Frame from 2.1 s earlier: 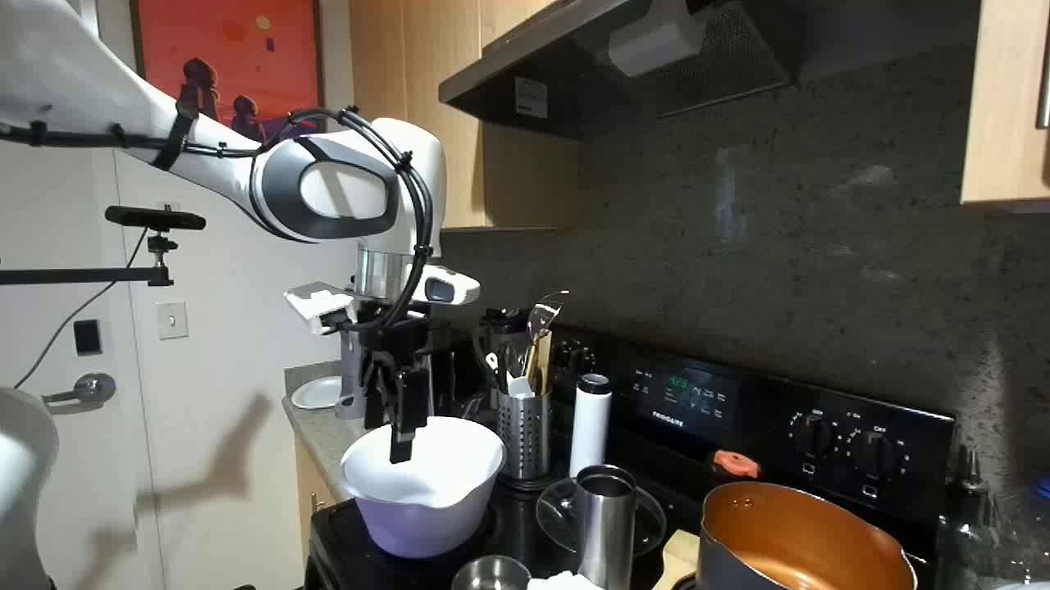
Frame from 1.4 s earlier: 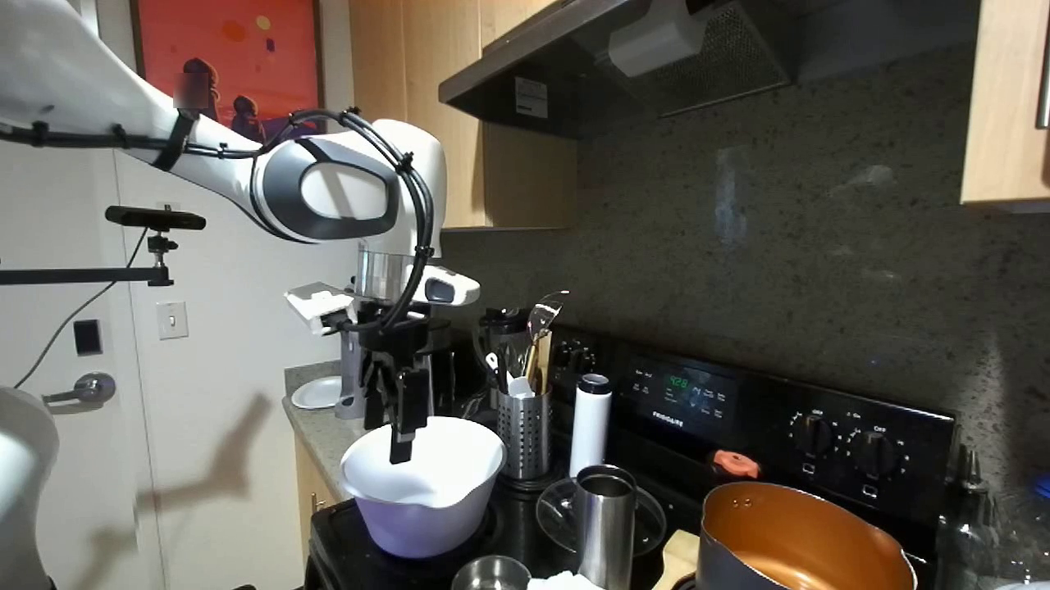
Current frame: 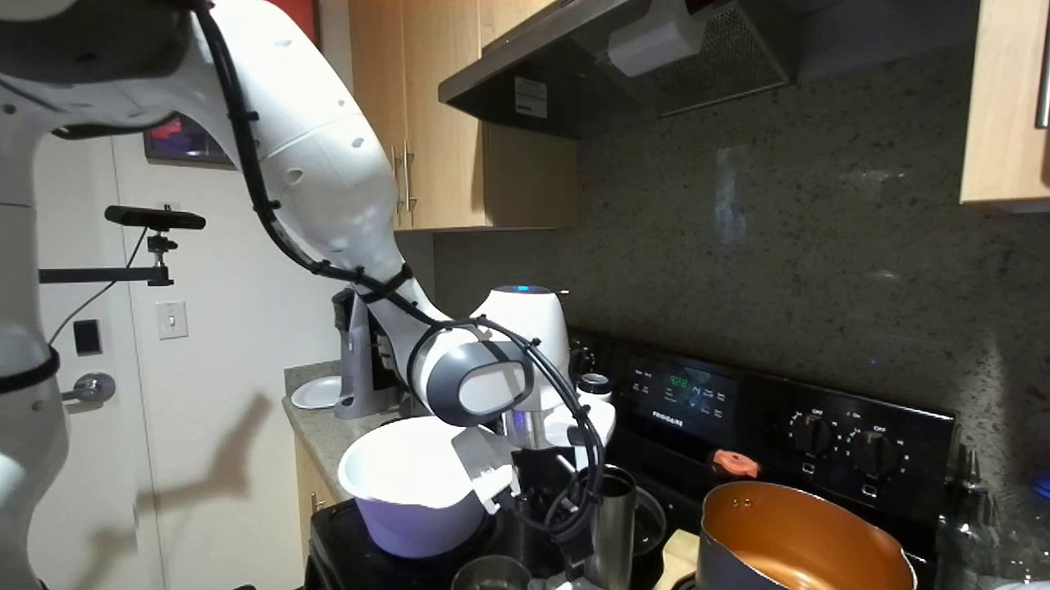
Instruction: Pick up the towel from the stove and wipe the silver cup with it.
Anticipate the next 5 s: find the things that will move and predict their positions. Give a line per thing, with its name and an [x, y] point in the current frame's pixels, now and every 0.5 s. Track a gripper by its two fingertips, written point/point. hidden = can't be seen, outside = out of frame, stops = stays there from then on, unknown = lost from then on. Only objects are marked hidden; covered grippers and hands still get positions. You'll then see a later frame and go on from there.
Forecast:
white towel: [566, 588] [566, 588] [566, 588] [566, 588] [559, 587] [560, 564] [567, 522] [580, 479] [591, 464] [589, 493] [589, 506]
gripper: [576, 572]/[544, 528] outside/[565, 560] outside/[573, 581] outside [578, 583]/[576, 581] [573, 505]/[571, 504] [579, 435]/[576, 434] [593, 371]/[590, 370] [597, 363]/[594, 362] [596, 398]/[594, 397] [600, 411]/[598, 410]

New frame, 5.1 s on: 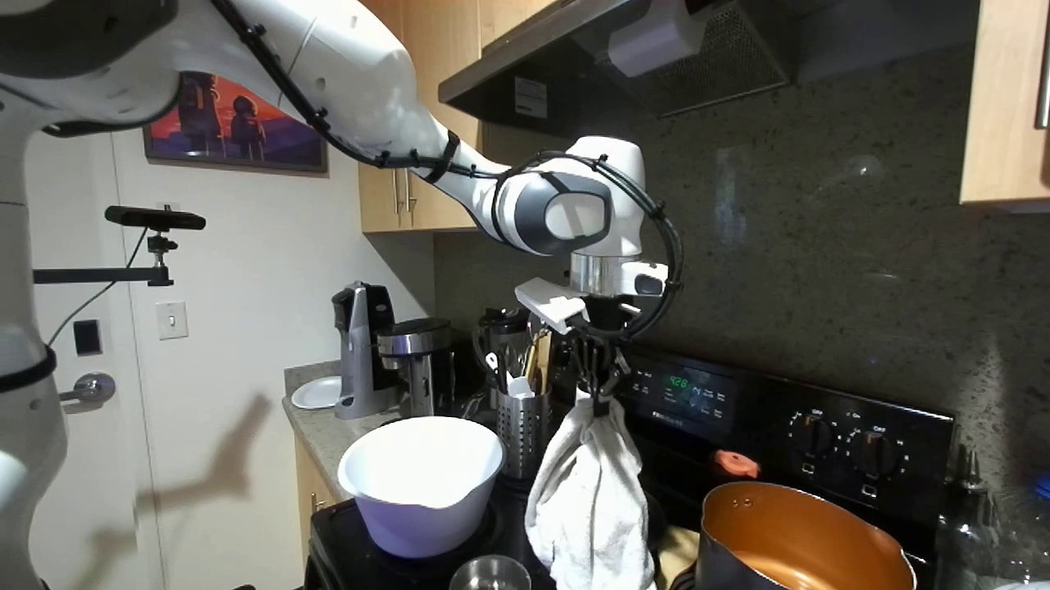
white towel: [589, 508] [593, 522] [594, 532] [594, 538] [592, 542] stops
gripper: [602, 412]/[600, 411] [607, 432]/[606, 430] [609, 453]/[607, 451] [611, 469]/[609, 468] [600, 487]/[598, 485] [597, 499]/[595, 497] [605, 503]/[603, 501] [598, 510]/[596, 508] [606, 510]/[604, 508] [594, 516]/[592, 514] [606, 515]/[604, 513]

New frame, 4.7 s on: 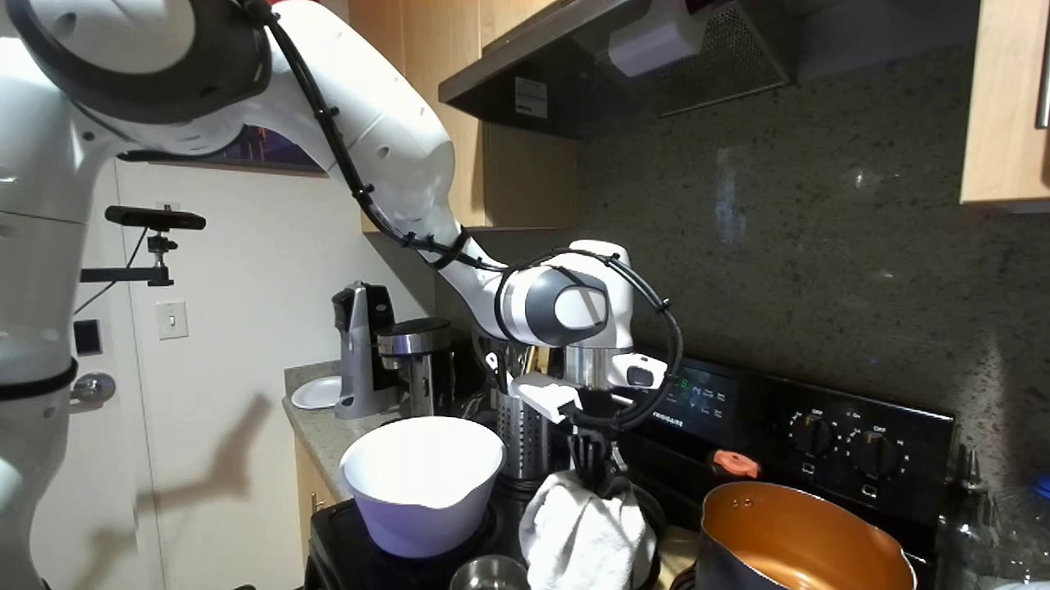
white towel: [586, 546] [586, 546] [586, 547] [586, 547] [586, 547] [586, 545] [588, 539] [592, 533] [599, 517] [609, 493] [614, 468]
gripper: [601, 518]/[599, 516] [597, 514]/[596, 512] [598, 521]/[597, 520] [605, 526]/[603, 524] [606, 527]/[605, 525] [602, 519]/[600, 517] [605, 491]/[603, 489] [612, 460]/[610, 459] [614, 439]/[613, 438] [619, 405]/[617, 404] [621, 361]/[619, 360]

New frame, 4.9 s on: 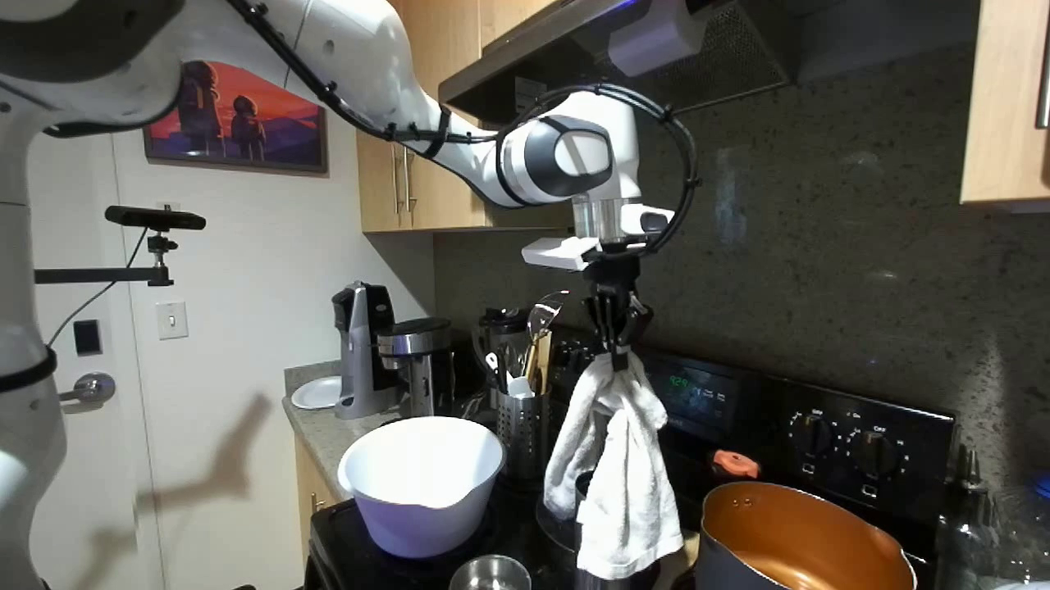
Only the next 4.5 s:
white towel: [617, 472] [598, 439] [562, 402] [479, 369] [467, 436] [476, 475] [478, 500] [479, 514] [486, 528] [502, 554]
gripper: [621, 368]/[619, 367] [612, 325]/[610, 325] [565, 286]/[562, 285] [488, 260]/[486, 259] [475, 314]/[473, 313] [488, 360]/[485, 359] [501, 399]/[499, 397] [514, 424]/[499, 414] [510, 388]/[476, 367] [497, 316]/[461, 298]

